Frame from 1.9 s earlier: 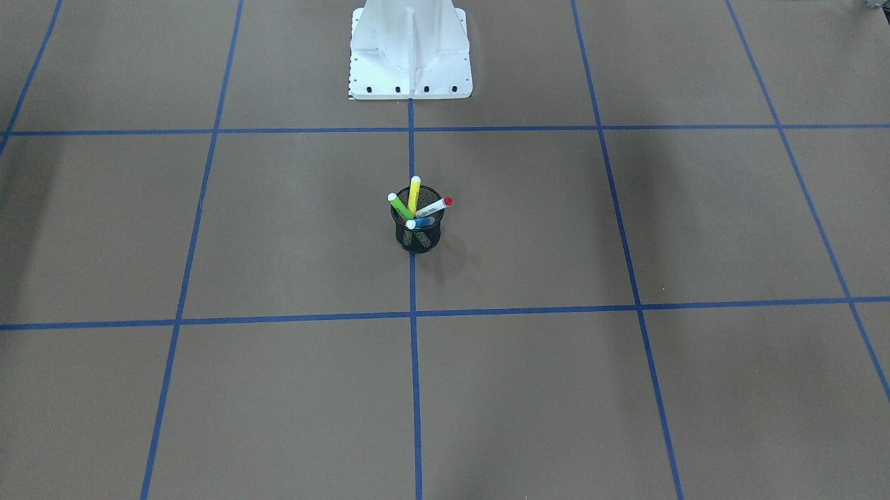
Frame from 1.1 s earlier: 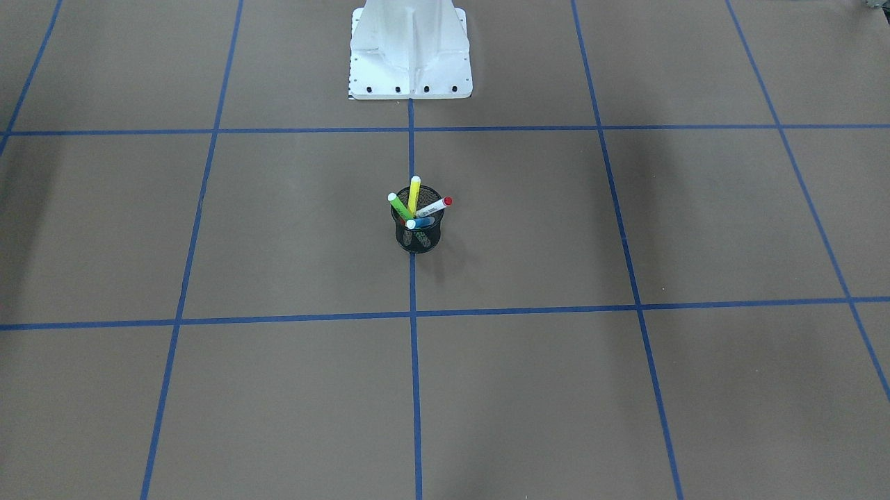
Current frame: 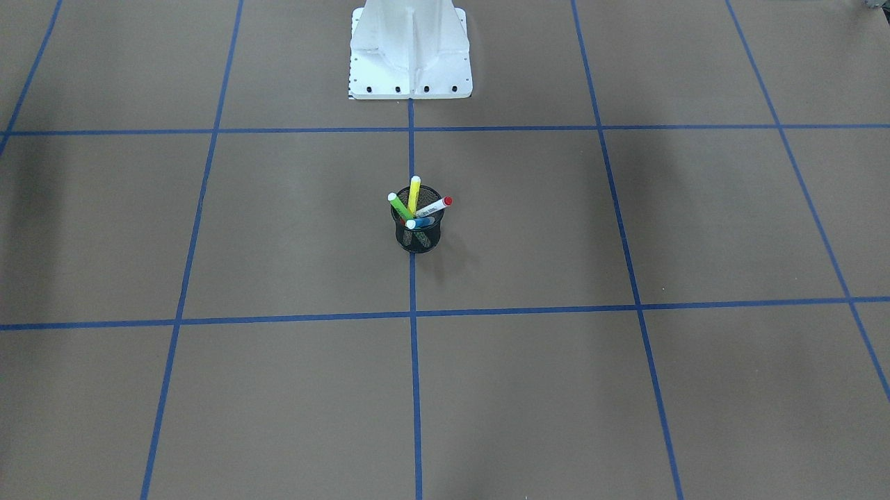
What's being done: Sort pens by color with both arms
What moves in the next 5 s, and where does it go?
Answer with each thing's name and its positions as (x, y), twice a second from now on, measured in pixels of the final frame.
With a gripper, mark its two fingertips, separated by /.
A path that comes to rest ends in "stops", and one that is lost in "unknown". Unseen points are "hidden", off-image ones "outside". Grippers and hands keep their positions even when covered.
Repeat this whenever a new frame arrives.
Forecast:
robot's left gripper: outside outside outside outside outside outside outside/(886, 213) outside/(876, 208) stops
robot's right gripper: outside outside (79, 277)/(8, 284) (204, 255)/(141, 263) (282, 236)/(226, 241) (331, 223)/(277, 228) (394, 222)/(339, 224) (430, 219)/(376, 219) (431, 214)/(386, 215) (426, 215)/(389, 216) (422, 218)/(390, 219)

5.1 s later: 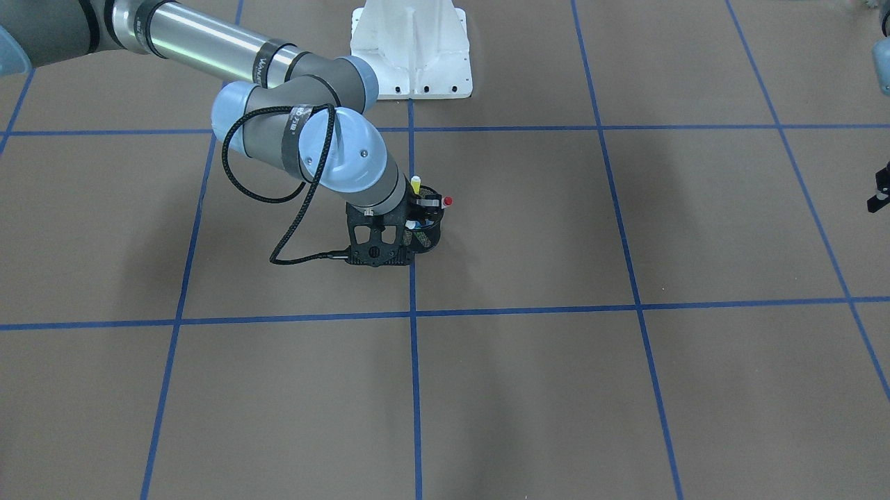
blue pen: (421, 224) (421, 224) (421, 224) (422, 223) (425, 222) (428, 220) (421, 229) (410, 241) (399, 254) (351, 361) (336, 408)
robot's right gripper: (422, 218)/(391, 219) (420, 222)/(394, 223) (423, 222)/(397, 224) (424, 220)/(400, 221) (420, 220)/(405, 220) (423, 218)/(413, 219) (424, 203)/(412, 206) (412, 209)/(400, 213) (366, 275)/(351, 276) (332, 357)/(317, 356) (339, 384)/(326, 383)

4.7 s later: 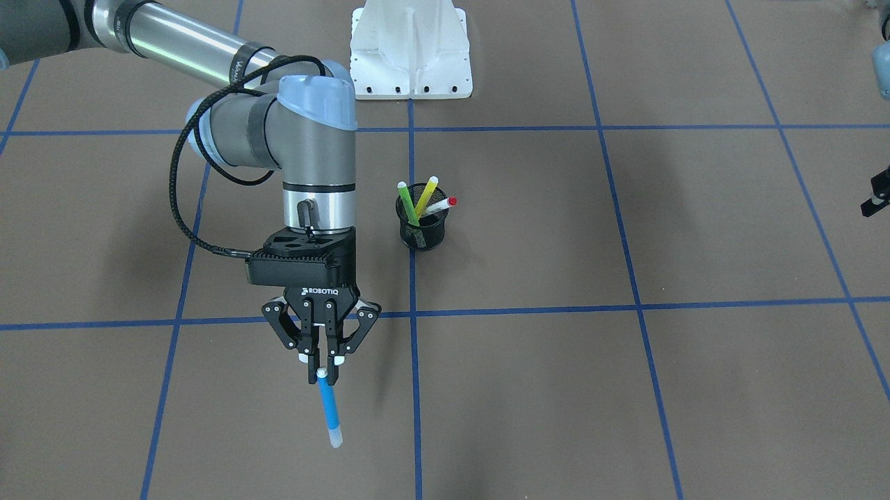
blue pen: (330, 408) (341, 407) (342, 407) (341, 407) (339, 407) (336, 406) (335, 406) (343, 406) (353, 404) (365, 405) (377, 406)
robot's left gripper: outside/(867, 213) outside/(869, 229) outside/(869, 240) outside/(869, 245) outside/(859, 242) outside/(837, 246) (886, 262)/(832, 247) (886, 264)/(832, 249) (886, 264)/(832, 249) (887, 268)/(831, 252) (828, 285)/(770, 270)
robot's right gripper: (332, 381)/(318, 380) (345, 379)/(332, 378) (345, 378)/(333, 378) (344, 380)/(332, 379) (345, 375)/(333, 374) (340, 378)/(328, 377) (340, 379)/(328, 378) (340, 382)/(329, 381) (362, 381)/(333, 379) (393, 374)/(333, 374) (366, 405)/(303, 409)

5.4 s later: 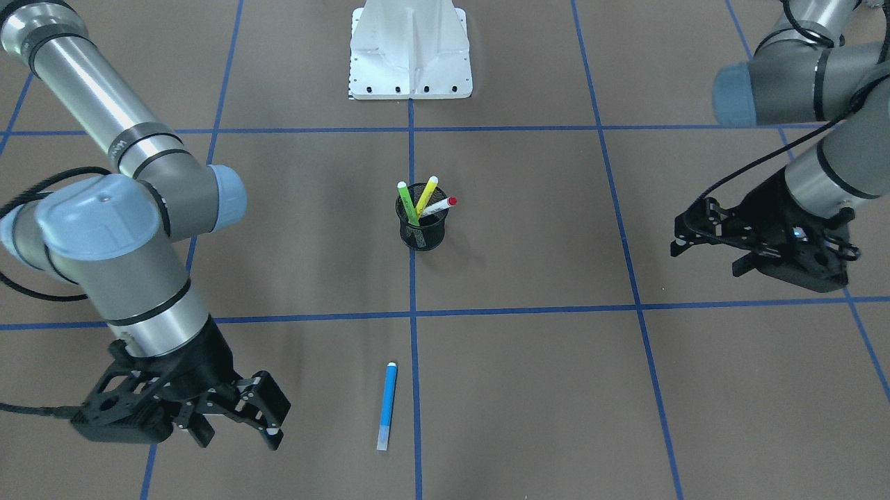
robot's left gripper: (732, 272)/(675, 253) (629, 246)/(576, 216) (558, 229)/(508, 196) (524, 220)/(474, 192) (496, 228)/(450, 204) (476, 213)/(435, 195) (471, 210)/(440, 197) (470, 211)/(442, 198) (468, 209)/(444, 198) (463, 204)/(439, 193) (458, 200)/(437, 191)
robot's right gripper: (279, 443)/(215, 442) (225, 445)/(164, 439) (212, 440)/(153, 434) (205, 438)/(147, 431) (204, 436)/(146, 429) (209, 429)/(152, 422) (213, 423)/(157, 417) stops

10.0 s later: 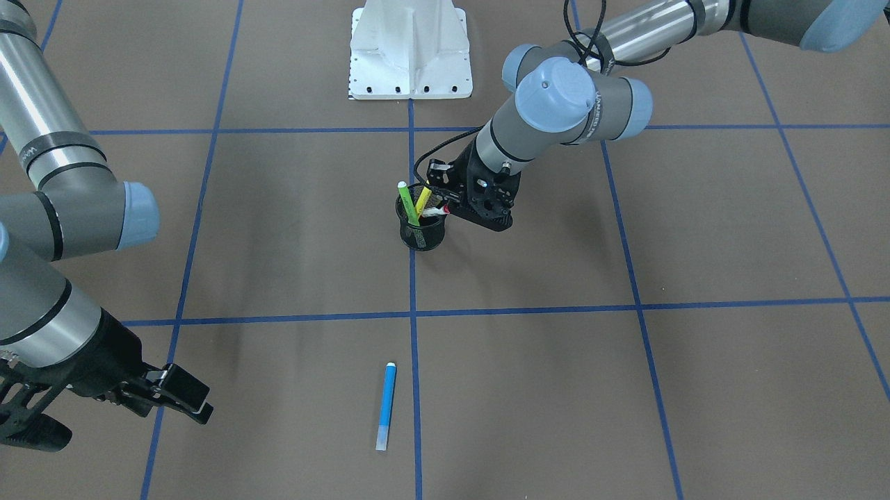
white marker with red cap: (427, 214) (428, 211) (429, 207) (443, 221) (469, 253) (480, 285) (480, 318) (478, 349) (448, 358) (428, 366) (419, 371)
black mesh pen cup: (421, 217) (414, 217) (407, 217) (403, 217) (403, 217) (403, 217) (403, 217) (403, 217) hidden hidden hidden
yellow pen: (421, 206) (413, 213) (405, 220) (400, 220) (399, 212) (399, 208) (399, 208) (399, 208) hidden hidden hidden
robot's left gripper: (449, 209)/(438, 205) (442, 209)/(433, 205) (441, 198)/(431, 195) (467, 202)/(456, 197) (495, 233)/(482, 228) (491, 289)/(478, 286) (486, 307)/(473, 306) (481, 316)/(469, 317) (444, 324)/(433, 325) (432, 334)/(420, 335) (422, 338)/(410, 340)
robot's right gripper: (208, 417)/(152, 412) (207, 416)/(152, 411) (209, 413)/(154, 409) (211, 412)/(156, 407) (211, 405)/(155, 401) (211, 400)/(156, 397) (205, 401)/(150, 398) (204, 401)/(149, 398) (201, 401)/(146, 398) stops

